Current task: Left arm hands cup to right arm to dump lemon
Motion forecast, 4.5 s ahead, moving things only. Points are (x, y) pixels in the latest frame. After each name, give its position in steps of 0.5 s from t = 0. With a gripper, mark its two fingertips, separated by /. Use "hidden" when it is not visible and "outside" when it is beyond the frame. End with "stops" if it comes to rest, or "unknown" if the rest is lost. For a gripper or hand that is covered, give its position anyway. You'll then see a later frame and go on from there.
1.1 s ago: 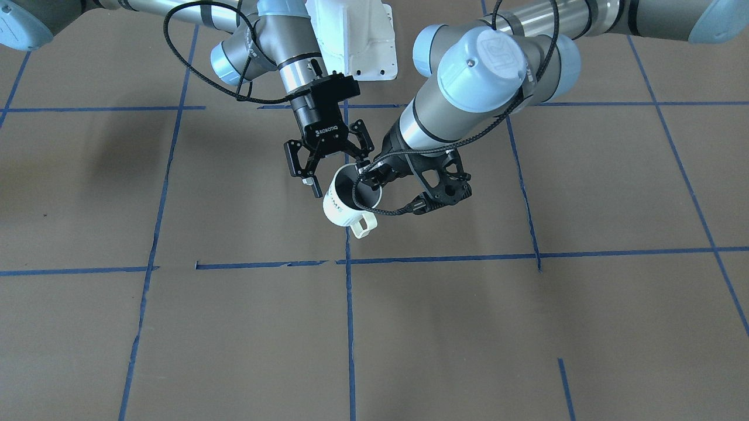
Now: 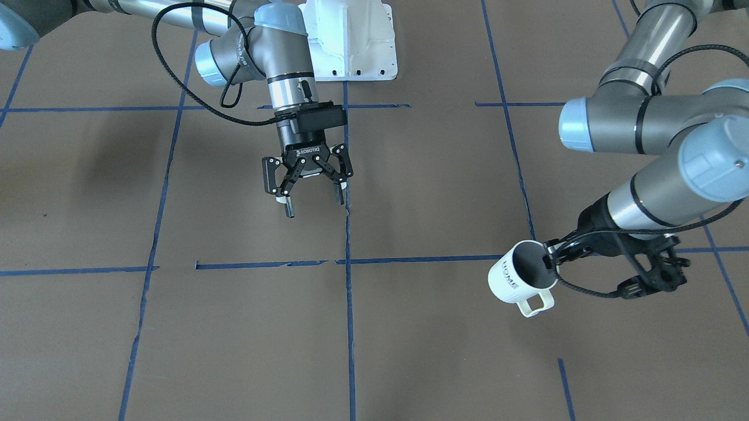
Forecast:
white mug: (522, 275) (557, 243) (593, 211) (628, 179) (620, 178) stops
robot's left gripper: (541, 271)/(539, 272) (618, 229)/(616, 229) (661, 186)/(659, 186) (655, 172)/(654, 172) (640, 176)/(632, 176) (683, 176)/(647, 172) outside/(724, 162) outside/(744, 150) outside/(741, 143) outside/(748, 128)
robot's right gripper: (341, 205)/(294, 217) (267, 246)/(215, 260) (124, 255)/(66, 270) outside outside outside outside outside stops

